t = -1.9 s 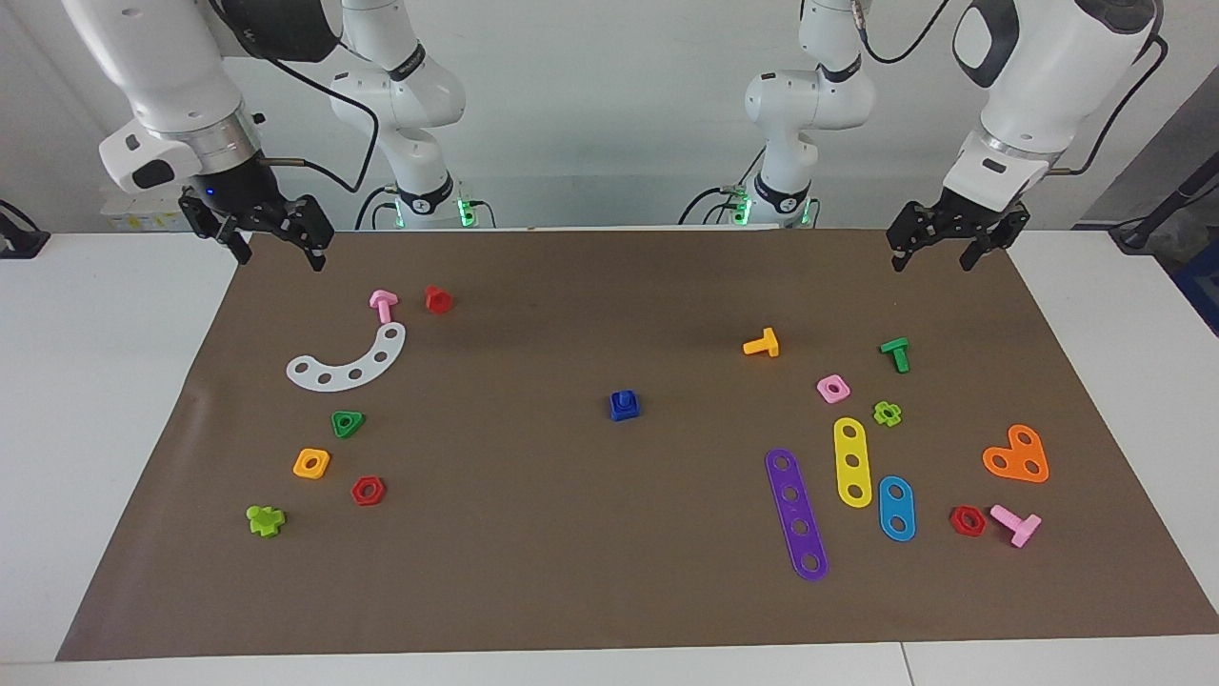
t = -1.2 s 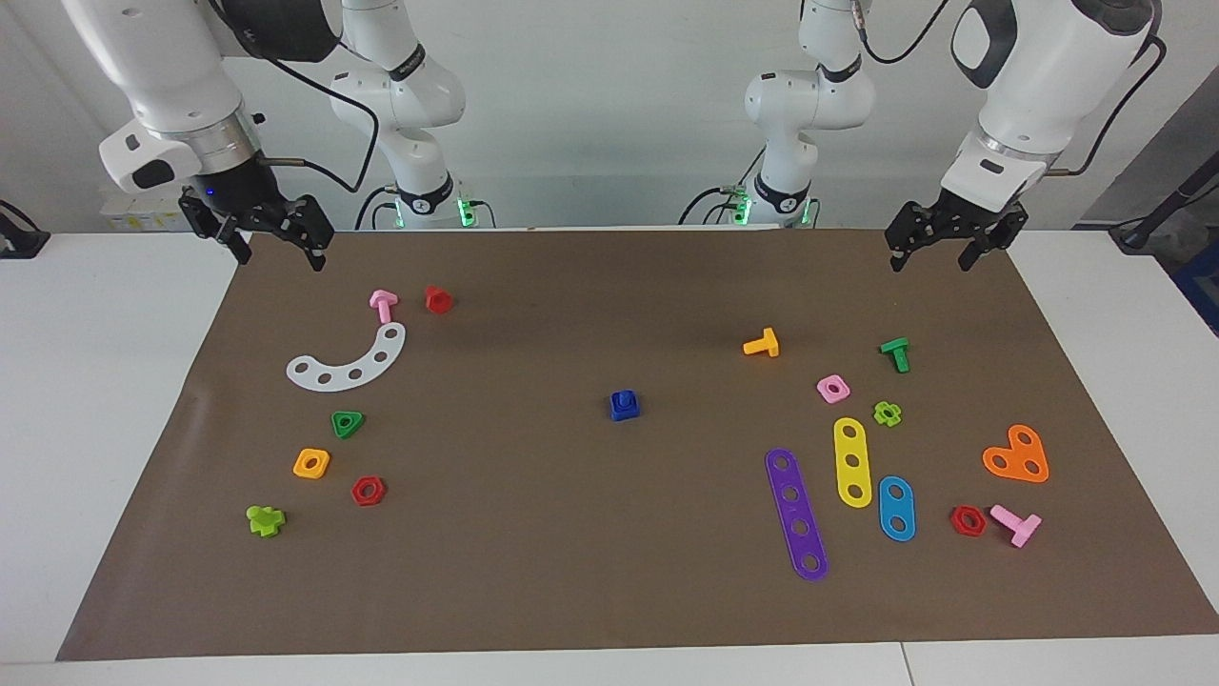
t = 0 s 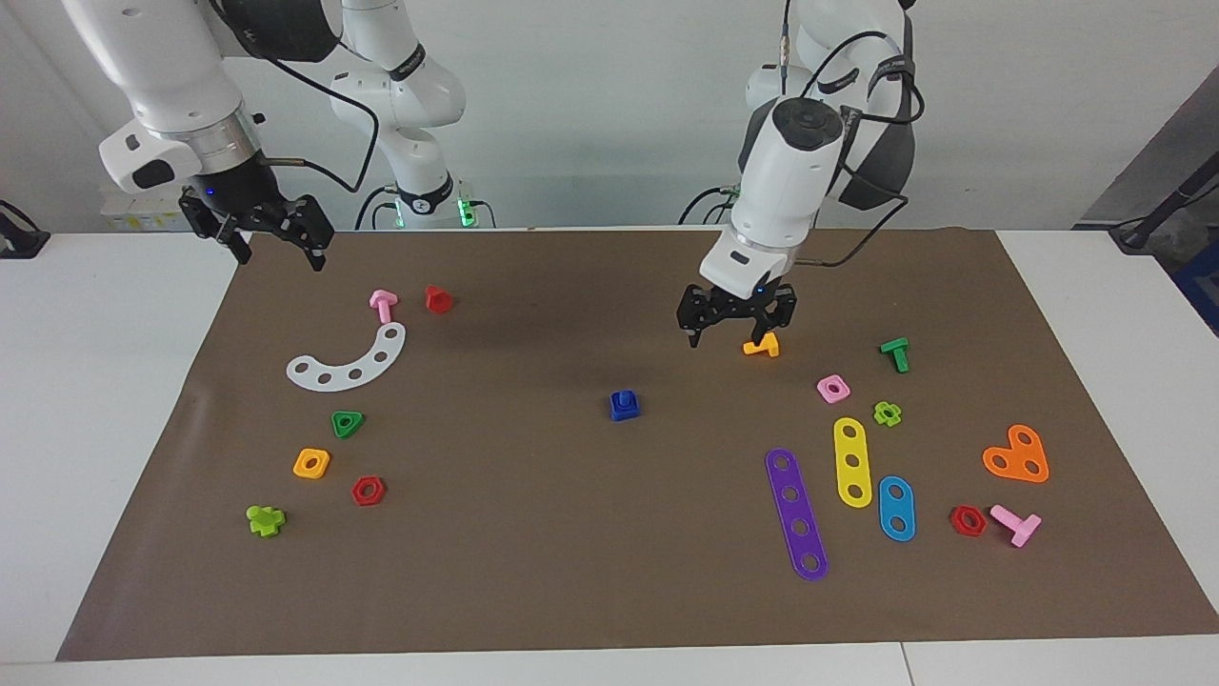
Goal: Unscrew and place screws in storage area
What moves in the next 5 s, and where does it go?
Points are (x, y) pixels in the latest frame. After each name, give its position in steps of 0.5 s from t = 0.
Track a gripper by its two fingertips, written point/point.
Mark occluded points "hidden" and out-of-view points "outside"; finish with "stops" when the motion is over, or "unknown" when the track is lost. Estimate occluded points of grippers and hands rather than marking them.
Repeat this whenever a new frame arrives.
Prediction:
blue square nut: (623, 402) (623, 402) (623, 402) (623, 402) (623, 402) (624, 402) (628, 401) (630, 399) (632, 387) (675, 403) (733, 420)
robot's left gripper: (696, 343)/(754, 341) (614, 387)/(666, 384) (603, 408)/(652, 406) (600, 403)/(645, 402) (604, 408)/(644, 407) (608, 409)/(642, 408) (611, 410)/(641, 409) (614, 408)/(640, 407) (617, 396)/(643, 394) (647, 404)/(675, 400) (725, 423)/(753, 423)

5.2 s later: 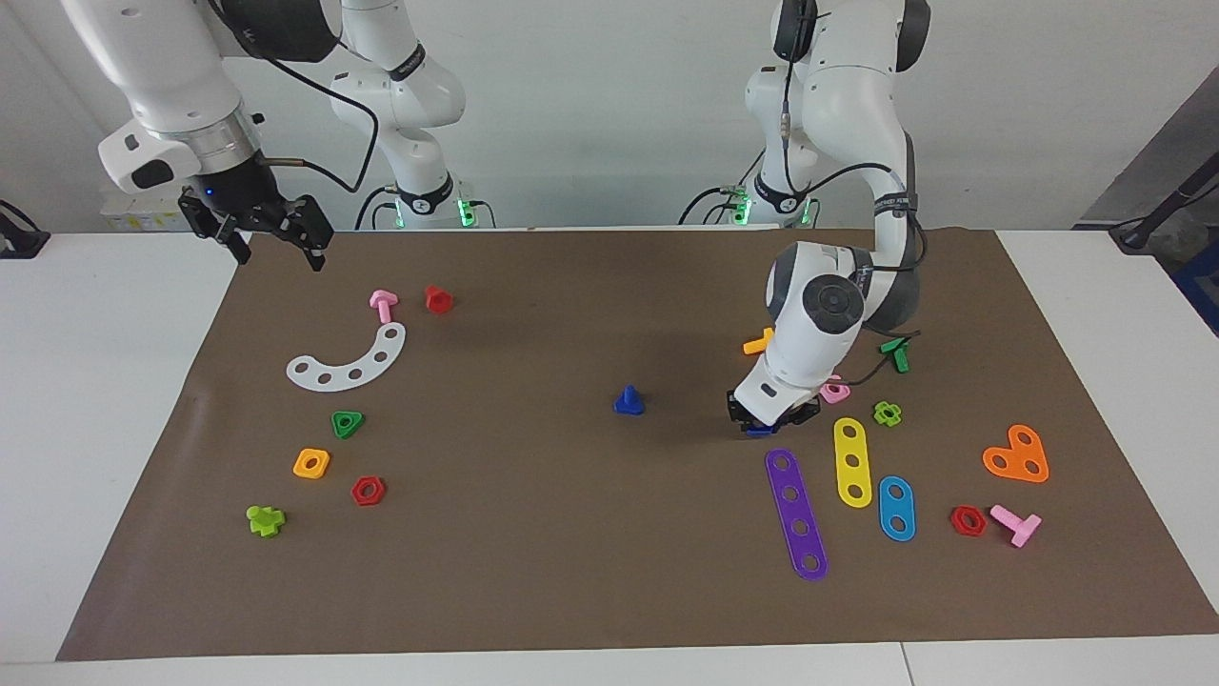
blue square nut: (758, 425) (792, 417) stops
blue triangle-head screw: (629, 402) (629, 402) (629, 402) (629, 402) (629, 402) (629, 402) (628, 402) (627, 402) (586, 399) (432, 425) (385, 431)
robot's left gripper: (746, 426)/(772, 427) (778, 414)/(811, 418) (795, 400)/(849, 406) (887, 335)/(944, 338) (911, 268)/(971, 266) (902, 250)/(963, 245) (898, 252)/(957, 247) (907, 256)/(967, 250) (913, 258)/(973, 252) (922, 274)/(984, 268) (922, 269)/(983, 263)
robot's right gripper: (247, 259)/(316, 266) (244, 262)/(312, 268) (376, 306)/(441, 308) (565, 370)/(620, 372) (606, 398)/(655, 397) (617, 402)/(646, 400) (615, 401)/(639, 401) (622, 402)/(632, 401) (593, 398)/(605, 398) (424, 421)/(436, 421) (378, 427)/(389, 427)

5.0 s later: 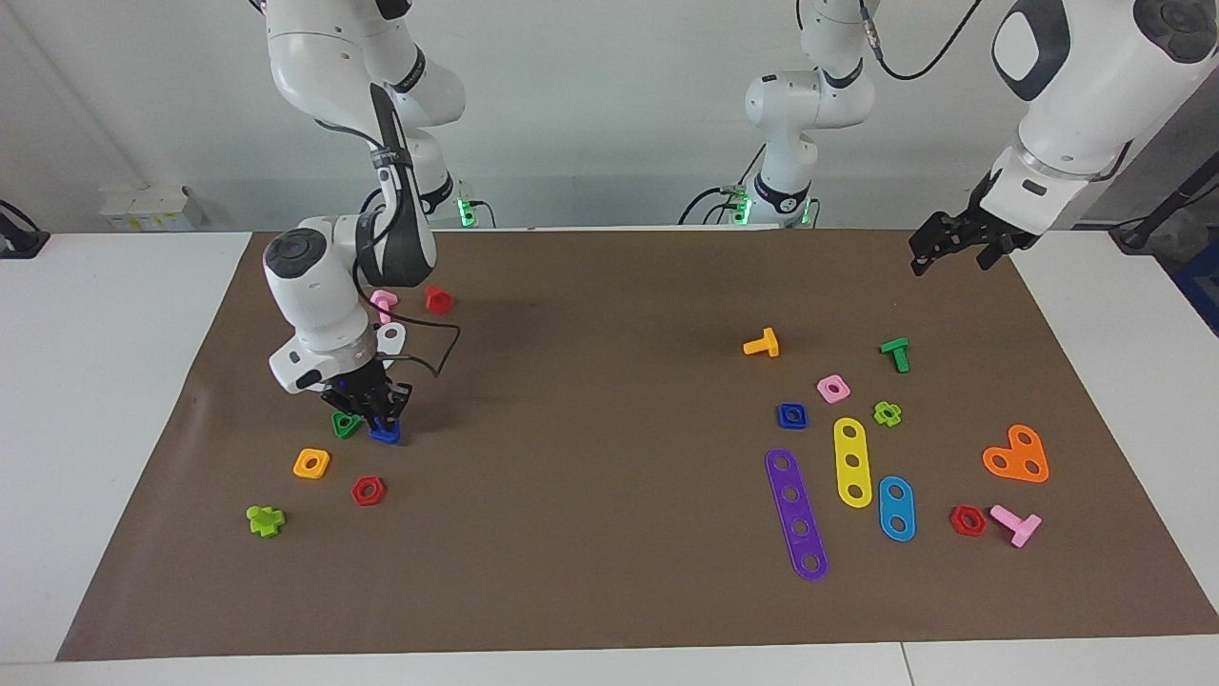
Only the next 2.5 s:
robot's right gripper: (378, 427)/(389, 427) (373, 423)/(390, 424) (325, 410)/(382, 413) (264, 310)/(327, 315) (259, 261)/(325, 269) (251, 249)/(318, 258)

